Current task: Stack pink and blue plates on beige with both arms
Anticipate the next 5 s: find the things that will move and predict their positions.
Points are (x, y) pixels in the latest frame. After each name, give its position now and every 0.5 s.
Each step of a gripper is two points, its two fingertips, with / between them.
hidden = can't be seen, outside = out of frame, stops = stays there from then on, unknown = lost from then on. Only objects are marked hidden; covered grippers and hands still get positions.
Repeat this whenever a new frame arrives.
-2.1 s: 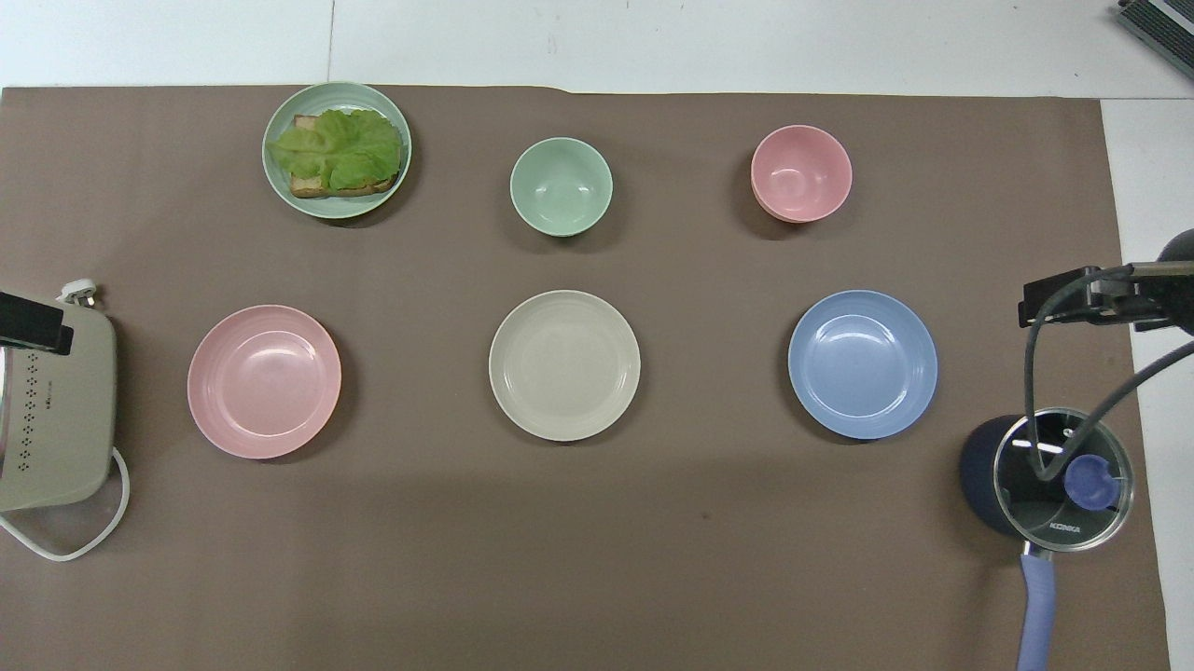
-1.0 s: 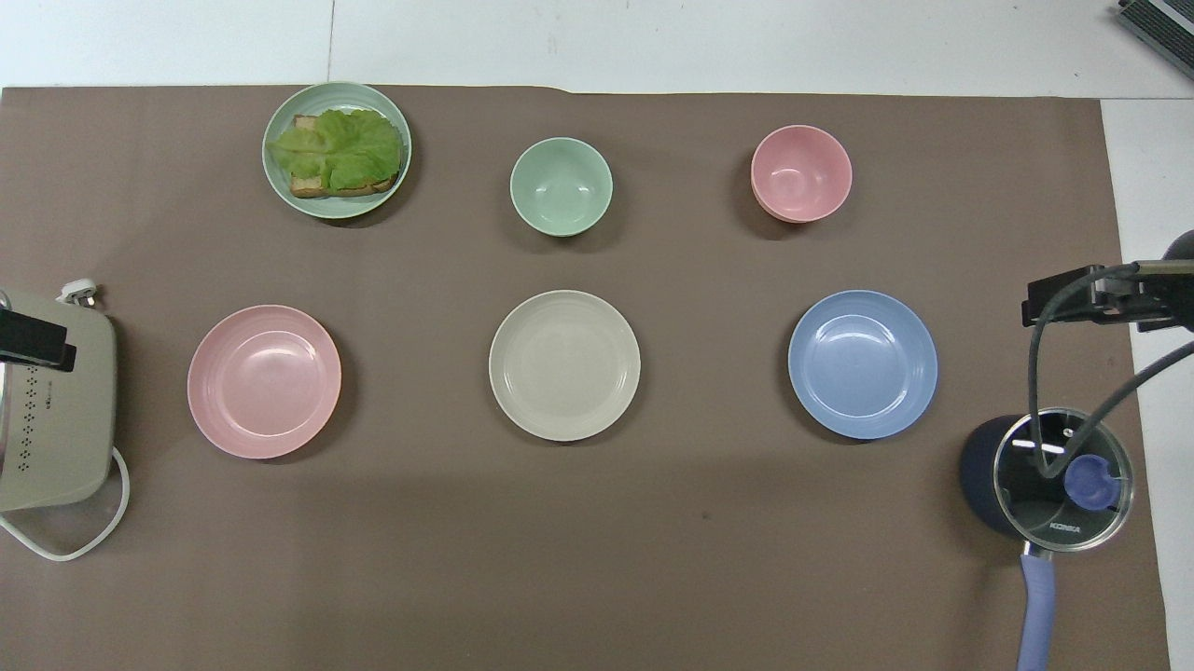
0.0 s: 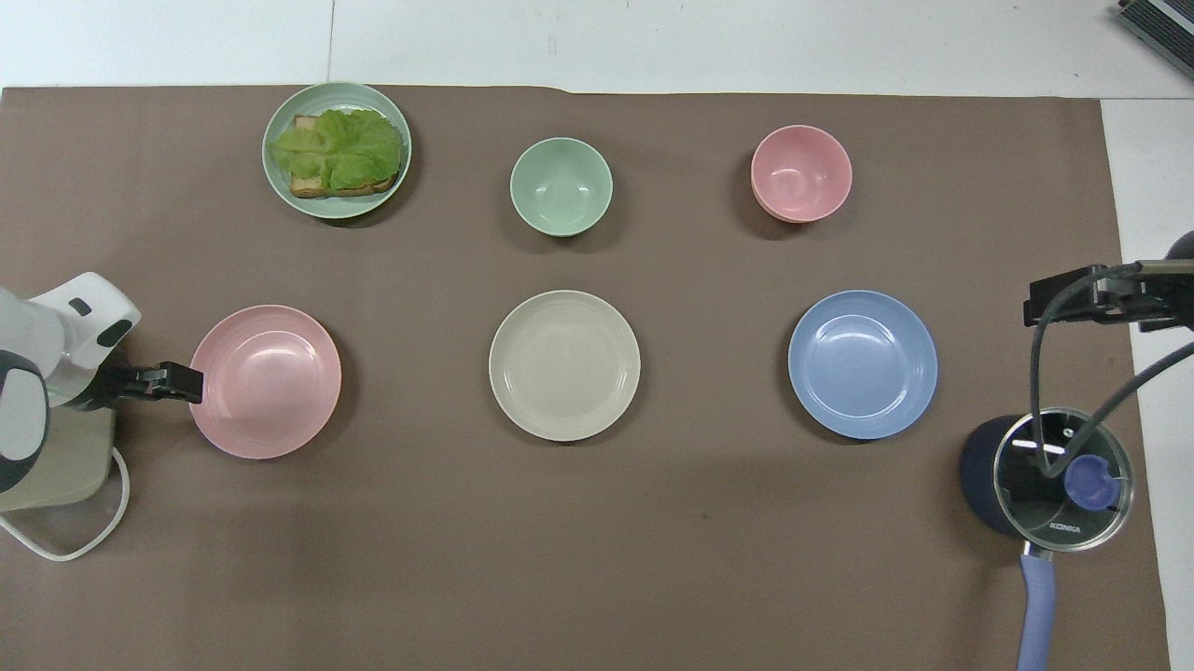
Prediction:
pink plate: (265, 382) (265, 382) (267, 389) (303, 395) (388, 395) (514, 392) (557, 370) stops
robot's left gripper: (193, 394)/(118, 401) (223, 396)/(158, 409) (203, 410)/(192, 412) (178, 413)/(174, 414) (307, 407)/(303, 408) (433, 403)/(429, 404) (482, 385)/(478, 385) (496, 372)/(460, 380) (468, 359)/(402, 375) (256, 324)/(171, 334) (133, 298)/(29, 299)
robot's right gripper: (1143, 318)/(1033, 313) (1142, 319)/(1032, 314) (1141, 319)/(1032, 315) (1140, 320)/(1031, 315) (1140, 320)/(1031, 316) (1146, 321)/(1036, 315) (1146, 321)/(1037, 316) (1145, 322)/(1036, 317) (1145, 321)/(1036, 315) (1125, 311)/(1021, 305) (1041, 318)/(953, 314)

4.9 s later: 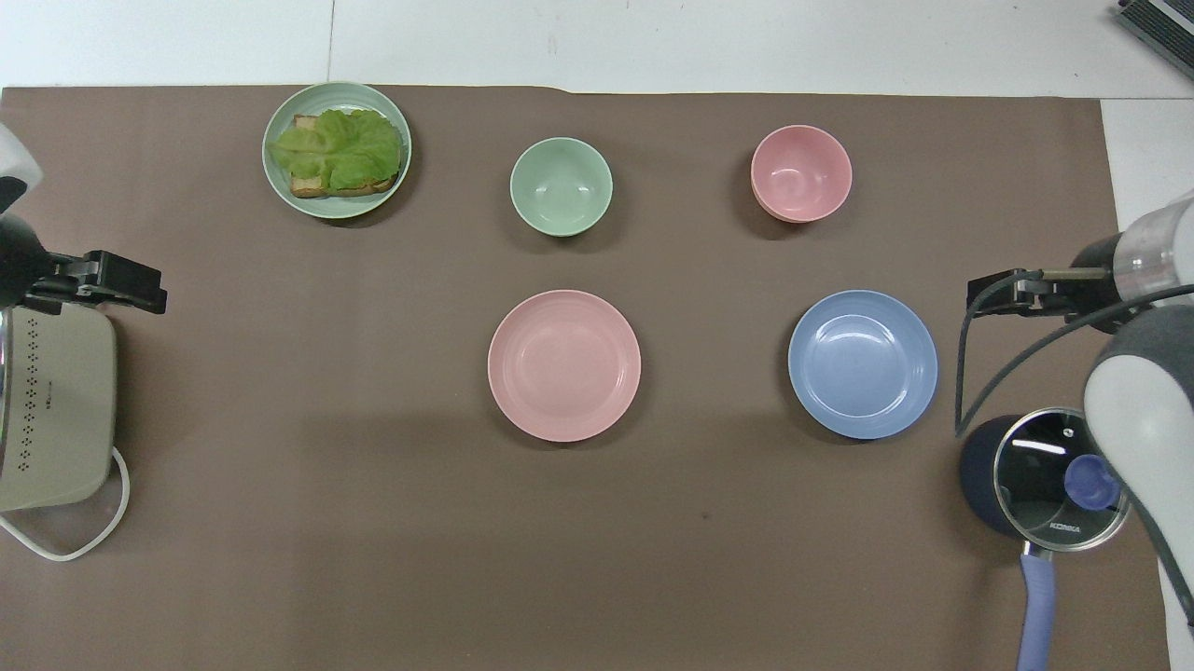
blue plate: (862, 363) (862, 363) (862, 363) (861, 363) (854, 360) (843, 354) (759, 345) (641, 330) (574, 367) (567, 375) (567, 375)
robot's left gripper: (153, 300)/(53, 303) (109, 304)/outside stops
robot's right gripper: (1066, 312)/(973, 308) (980, 333)/(905, 330) (978, 334)/(910, 335) (967, 354)/(919, 357) (928, 357)/(922, 357) (926, 351)/(923, 351) (844, 344)/(841, 344) (713, 340)/(710, 339) (651, 371)/(648, 371) (648, 378)/(645, 377) (677, 359)/(636, 359)

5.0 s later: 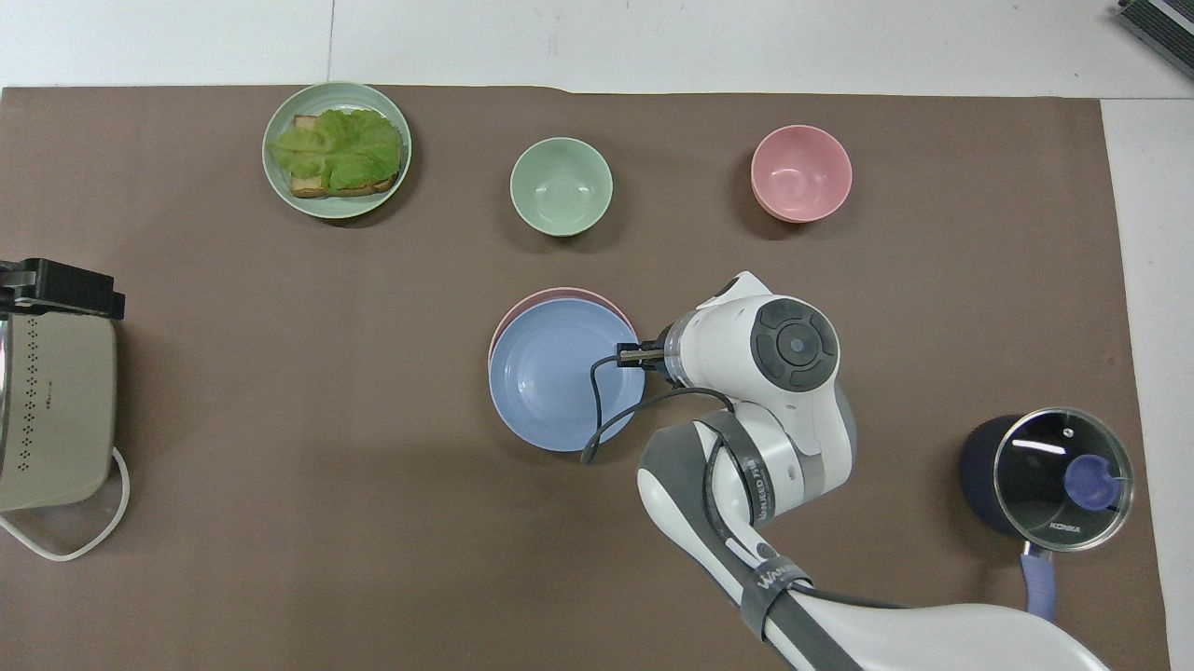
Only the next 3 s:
robot's right gripper: (679, 357)/(637, 357) (847, 314)/(774, 301) (1031, 314)/(948, 293) (1152, 310)/(1046, 288) (1154, 299)/(1046, 280) (1153, 305)/(1045, 289) (1137, 308)/(1030, 294)

